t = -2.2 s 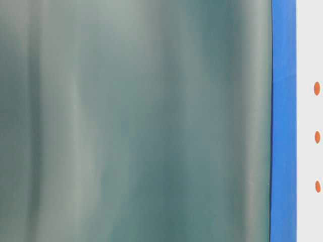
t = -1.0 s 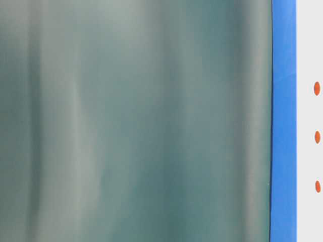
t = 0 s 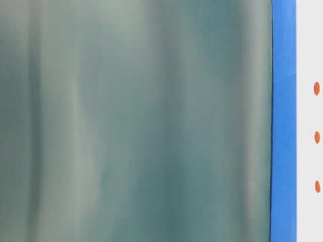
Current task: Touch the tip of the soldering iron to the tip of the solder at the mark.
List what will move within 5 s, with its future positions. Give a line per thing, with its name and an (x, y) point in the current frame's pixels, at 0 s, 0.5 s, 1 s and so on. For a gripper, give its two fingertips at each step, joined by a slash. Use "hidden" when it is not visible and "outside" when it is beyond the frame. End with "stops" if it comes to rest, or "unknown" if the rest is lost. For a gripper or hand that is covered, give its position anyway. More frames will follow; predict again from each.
red-handled soldering iron: hidden hidden hidden hidden (302, 18) (272, 42) (263, 46) (263, 46) (263, 46) (264, 46) (274, 65)
yellow solder wire: hidden hidden hidden hidden hidden (267, 198) (274, 201) (301, 214) (322, 224) stops
robot's left gripper: outside outside outside outside outside (239, 212)/(240, 212) (241, 211)/(242, 212) (272, 240)/(273, 241) outside stops
robot's right gripper: outside outside outside outside (298, 7)/(296, 10) (254, 42)/(253, 42) (254, 42)/(253, 41) (254, 42)/(253, 41) (253, 42)/(253, 41) (255, 41)/(254, 40) (255, 56)/(254, 55)

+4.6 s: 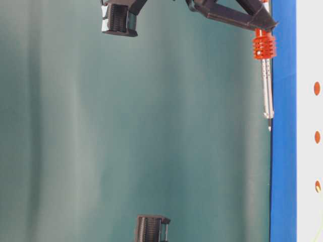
red-handled soldering iron: (264, 46) (276, 68) (287, 89) (294, 102) (295, 102) (296, 102) (296, 102) (296, 102) (296, 102) (296, 102) (286, 95)
yellow solder wire: (322, 223) (322, 223) (322, 223) (322, 223) (322, 222) (322, 222) (322, 222) (322, 222) (322, 222) (298, 226) (283, 229)
robot's left gripper: outside outside outside outside outside (292, 241)/outside outside outside outside outside outside
robot's right gripper: (255, 41)/(254, 41) (257, 62)/(256, 61) (276, 101)/(275, 100) (283, 101)/(281, 100) (284, 102)/(282, 101) (284, 102)/(282, 100) (284, 102)/(282, 101) (284, 102)/(282, 100) (284, 102)/(282, 101) (284, 102)/(282, 100) (281, 102)/(279, 100)

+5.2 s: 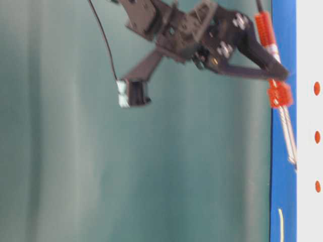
red-handled soldering iron: (279, 90) (271, 61) (267, 52) (267, 52) (269, 51) (272, 50) (298, 47) (301, 51) (299, 55) stops
yellow solder wire: (282, 230) (284, 230) (286, 209) (304, 192) (313, 186) stops
robot's left gripper: outside outside (258, 238)/(258, 239) (282, 191)/(283, 190) (290, 189)/(291, 188) stops
robot's right gripper: (265, 87)/(264, 85) (260, 45)/(259, 44) (257, 48)/(256, 48) (258, 48)/(257, 47) (259, 48)/(257, 48) (260, 47)/(258, 47) (288, 44)/(286, 43) (290, 49)/(287, 48) (289, 53)/(287, 53) (290, 51)/(288, 51) (291, 51)/(288, 51)

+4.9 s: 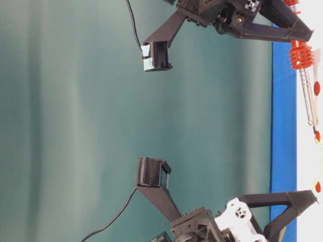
red-handled soldering iron: (301, 54) (301, 54) (301, 54) (301, 54) (301, 54) (292, 49) (273, 28) (265, 8) (265, 8) (268, 7) (272, 6)
yellow solder wire: (314, 187) (314, 187) (315, 187) (312, 187) (289, 194) (268, 202) (268, 202) (269, 200) (269, 174) (293, 160) (298, 159)
robot's left gripper: (290, 189)/(291, 188) (290, 189)/(291, 188) (290, 189)/(291, 188) (290, 190)/(292, 189) (259, 201)/(260, 201) (241, 223)/(241, 223) (242, 223)/(242, 223) (242, 222)/(243, 222) (255, 168)/(255, 167) (286, 141)/(288, 139) (293, 140)/(294, 138)
robot's right gripper: (290, 52)/(288, 51) (291, 51)/(288, 51) (290, 52)/(288, 51) (291, 51)/(288, 51) (290, 52)/(288, 51) (289, 52)/(287, 51) (262, 13)/(261, 13) (258, 1)/(257, 1) (258, 1)/(257, 1) (261, 1)/(260, 1) (265, 0)/(263, 0)

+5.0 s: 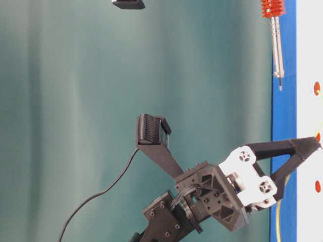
red-handled soldering iron: (273, 6) (282, 4) (298, 2) (301, 6) stops
yellow solder wire: (298, 159) (297, 158) (297, 159) (296, 158) (296, 158) (295, 158) (295, 158) (295, 158) (294, 157) (262, 178) (241, 193)
robot's left gripper: (293, 140)/(295, 139) (291, 139)/(292, 137) (292, 141)/(293, 139) (291, 140)/(293, 138) (291, 140)/(293, 138) (290, 138)/(291, 137) (290, 140)/(292, 138) (290, 140)/(292, 138) (290, 139)/(291, 137) (245, 164)/(245, 163) (219, 207)/(219, 207)
robot's right gripper: outside/(263, 0) outside outside (292, 0)/(290, 0) stops

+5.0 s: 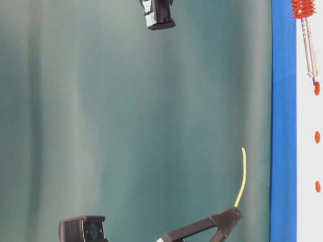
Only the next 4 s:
red-handled soldering iron: (303, 7) (277, 9) (256, 12) (248, 15) hidden hidden hidden hidden hidden
yellow solder wire: (241, 193) (237, 202) (244, 210) (257, 213) hidden hidden hidden hidden hidden
robot's left gripper: (219, 208)/(219, 208) (217, 226)/(217, 227) (213, 239)/(213, 240) outside outside outside outside outside outside
robot's right gripper: (293, 2)/(291, 2) outside outside outside outside outside outside outside outside

